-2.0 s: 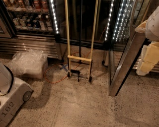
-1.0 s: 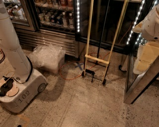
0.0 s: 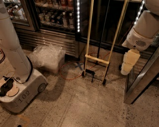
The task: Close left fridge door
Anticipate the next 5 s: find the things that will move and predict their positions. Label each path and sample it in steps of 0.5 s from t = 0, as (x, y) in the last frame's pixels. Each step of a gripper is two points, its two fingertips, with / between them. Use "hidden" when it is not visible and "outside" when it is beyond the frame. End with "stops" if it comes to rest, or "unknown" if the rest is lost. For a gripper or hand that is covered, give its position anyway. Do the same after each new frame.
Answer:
steel-framed glass fridge door: (145, 51) (145, 51) (145, 51) (145, 51) (145, 51) (145, 50) (143, 49) (141, 48) (141, 50) (130, 44) (131, 47)
robot gripper: (124, 74)/(122, 45) (122, 75)/(123, 43) (121, 76)/(124, 41) (116, 65)/(120, 35) (113, 58)/(119, 30) (113, 55)/(119, 28) (113, 56)/(119, 29) stops

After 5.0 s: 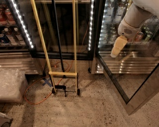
steel-framed glass fridge door: (131, 47) (122, 39) (123, 41) (122, 41) (119, 40) (117, 40) (117, 40) (114, 39) (111, 39) (108, 39) (109, 38)
robot gripper: (113, 57)/(119, 30) (113, 57)/(119, 30) (113, 57)/(119, 30) (113, 55)/(118, 31) (114, 52)/(116, 37) (116, 48)/(115, 43) (116, 47)/(114, 45) (116, 48)/(114, 45) (116, 48)/(114, 46) (115, 49)/(113, 47) (115, 50)/(113, 47)

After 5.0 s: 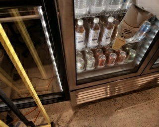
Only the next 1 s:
steel-framed glass fridge door: (109, 38) (108, 35) (106, 32)

